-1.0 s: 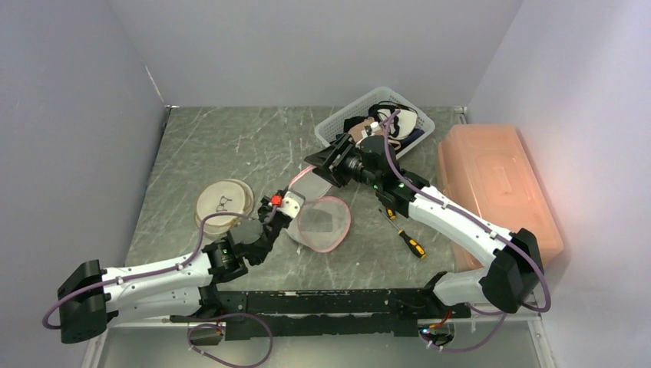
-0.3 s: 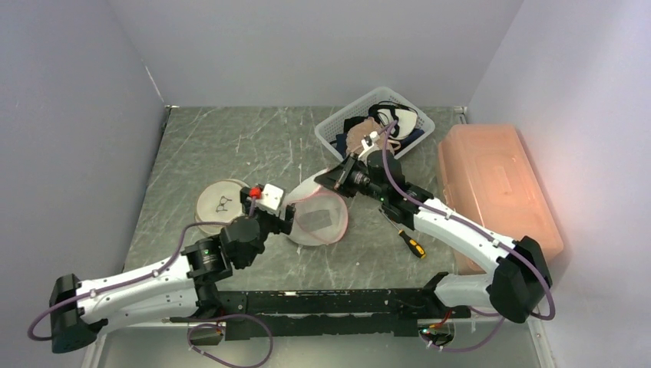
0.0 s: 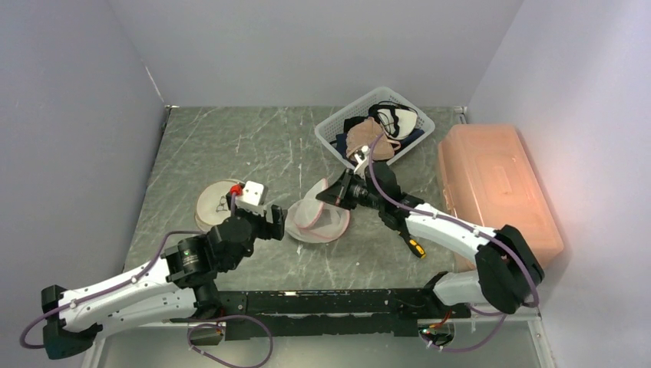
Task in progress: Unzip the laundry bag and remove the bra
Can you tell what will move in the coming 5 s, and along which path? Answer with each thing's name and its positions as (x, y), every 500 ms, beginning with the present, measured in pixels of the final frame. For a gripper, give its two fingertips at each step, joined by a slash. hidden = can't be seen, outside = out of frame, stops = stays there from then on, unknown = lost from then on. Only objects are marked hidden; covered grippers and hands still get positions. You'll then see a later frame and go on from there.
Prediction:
robot's left gripper: (259, 201)/(286, 210) (259, 209)/(285, 216) (263, 212)/(289, 220) (266, 213)/(292, 221) (268, 217)/(293, 225) (275, 217)/(300, 225) (295, 220)/(318, 228) (291, 222)/(314, 229) (282, 225)/(307, 230) (282, 227)/(306, 230) (279, 229)/(303, 231)
robot's right gripper: (317, 197)/(318, 197) (316, 207)/(316, 207) (322, 205)/(322, 205) (323, 199)/(324, 199) (333, 207)/(344, 207) (342, 201)/(349, 200) (337, 205)/(339, 205) (336, 212)/(338, 212) (347, 206)/(365, 204) (347, 219)/(366, 221) (340, 215)/(355, 218)

